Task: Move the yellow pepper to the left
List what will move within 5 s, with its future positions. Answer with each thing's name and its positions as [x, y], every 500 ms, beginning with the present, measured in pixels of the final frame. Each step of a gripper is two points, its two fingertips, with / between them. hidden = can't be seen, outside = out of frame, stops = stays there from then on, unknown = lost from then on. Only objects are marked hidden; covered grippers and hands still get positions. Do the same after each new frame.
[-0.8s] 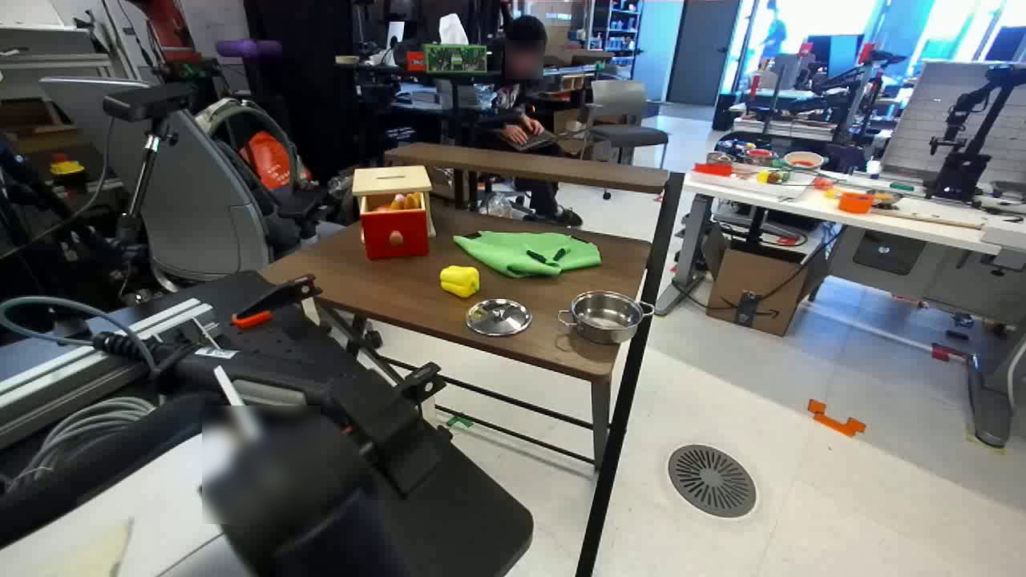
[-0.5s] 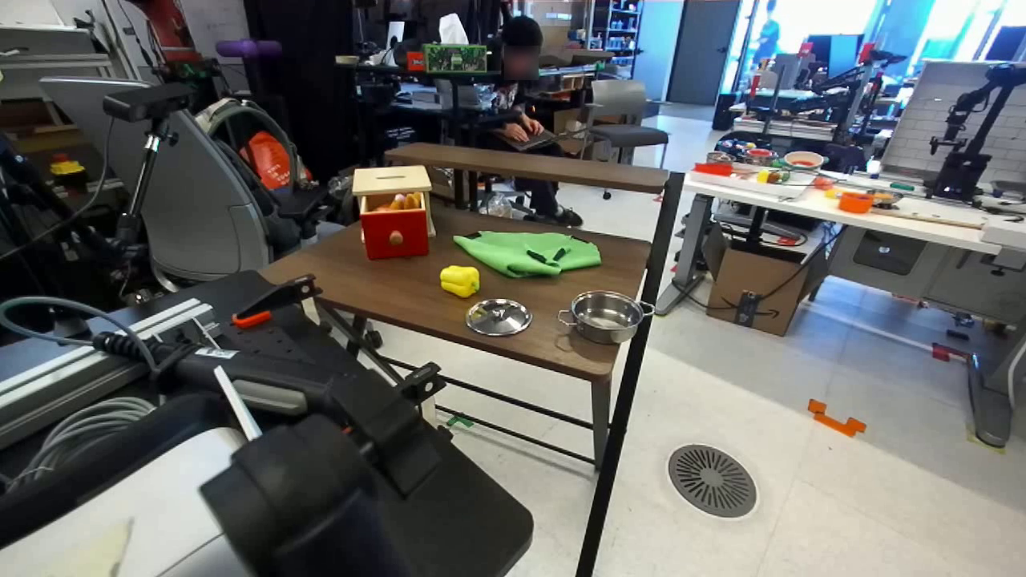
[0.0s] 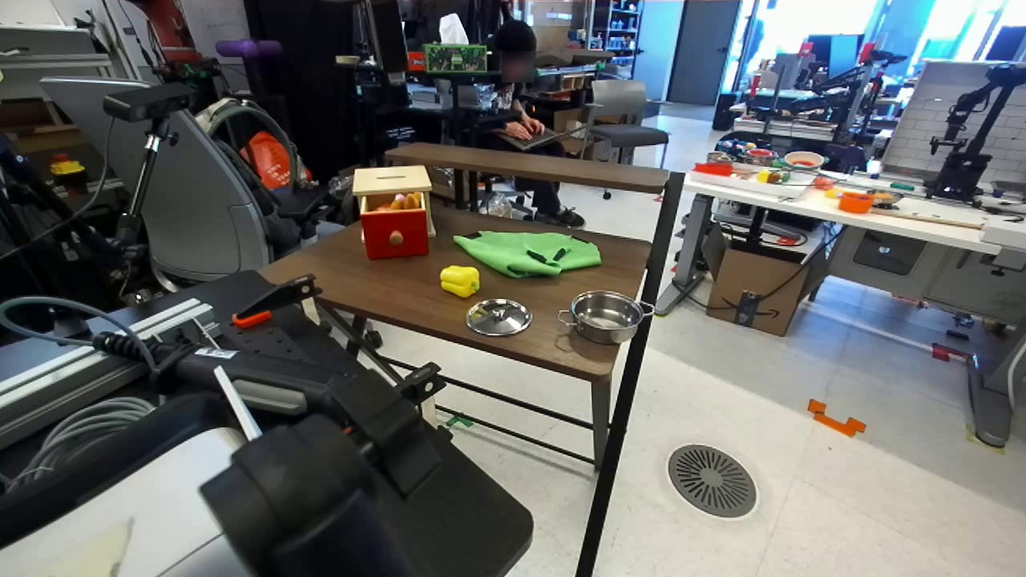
yellow bell pepper: [460, 282] [460, 282] [460, 282] [460, 282] [459, 283] [459, 281] [432, 240] [386, 203] [339, 199] [314, 221] [310, 246]
gripper: [402, 102]/[393, 90] [430, 187]/[431, 166] [435, 231]/[441, 204] [433, 274]/[445, 246] [450, 298]/[460, 274] [460, 297]/[466, 283] [439, 261]/[441, 247] [389, 205]/[386, 193] [343, 206]/[336, 196] [322, 234]/[313, 224] [319, 257]/[308, 249]

